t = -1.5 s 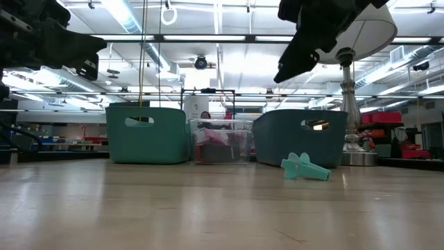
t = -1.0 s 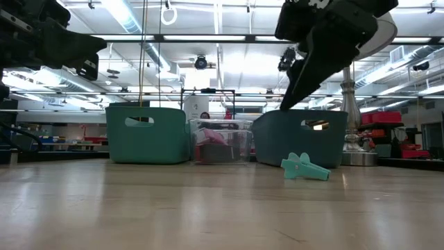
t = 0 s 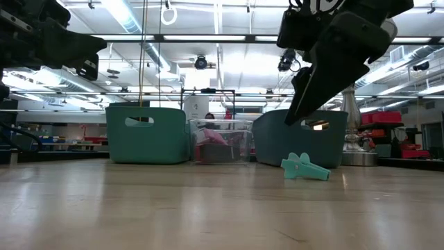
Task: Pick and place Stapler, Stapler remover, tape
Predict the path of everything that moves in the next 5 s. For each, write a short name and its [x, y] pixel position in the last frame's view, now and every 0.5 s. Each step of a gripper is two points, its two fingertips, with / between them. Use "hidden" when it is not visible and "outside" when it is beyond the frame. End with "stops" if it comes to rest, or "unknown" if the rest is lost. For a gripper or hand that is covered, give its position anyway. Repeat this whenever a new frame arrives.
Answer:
robot's right gripper: [300, 114]/[289, 123] [287, 104]/[272, 114] [285, 97]/[267, 106] [280, 7]/[264, 38] outside outside outside outside [294, 11]/[282, 35] [301, 59]/[288, 81] [290, 42]/[284, 67]

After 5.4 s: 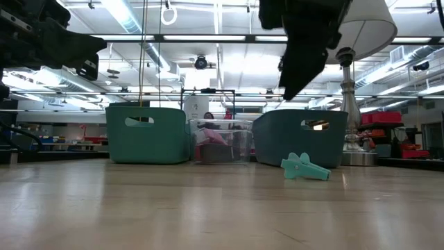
teal staple remover: [304, 168] [304, 168] [304, 168] [304, 168] [305, 168] [305, 163] [304, 152] [303, 140] [277, 98] [271, 92] [277, 97]
robot's right gripper: [283, 87]/[288, 99] [286, 133]/[290, 133] [288, 140]/[295, 144] [295, 166]/[300, 164] [297, 168]/[300, 165] [298, 168]/[299, 165] [299, 167]/[299, 166] [295, 146]/[295, 147] [269, 95]/[272, 99] [264, 88]/[269, 90] [271, 95]/[276, 95]

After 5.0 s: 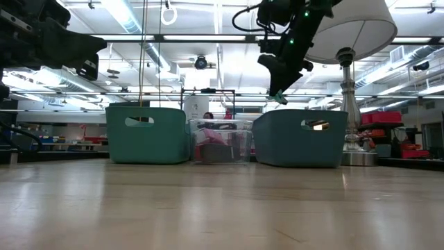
robot's right gripper: [271, 95]/[276, 95] [264, 103]/[269, 101] [269, 113]/[273, 111] [270, 117]/[276, 114] [266, 119]/[277, 114] [265, 119]/[278, 114] [258, 109]/[269, 108] [259, 79]/[269, 83] [253, 60]/[257, 68] [248, 46]/[249, 50] [248, 42]/[248, 42]

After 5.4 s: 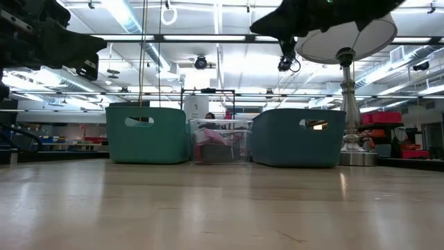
robot's right gripper: [251, 27]/[251, 28] [284, 46]/[284, 46] [311, 57]/[310, 57] [335, 55]/[334, 55] [343, 55]/[343, 56] [350, 53]/[350, 53] [354, 62]/[353, 62] [359, 59]/[359, 59] [361, 52]/[361, 53] stops

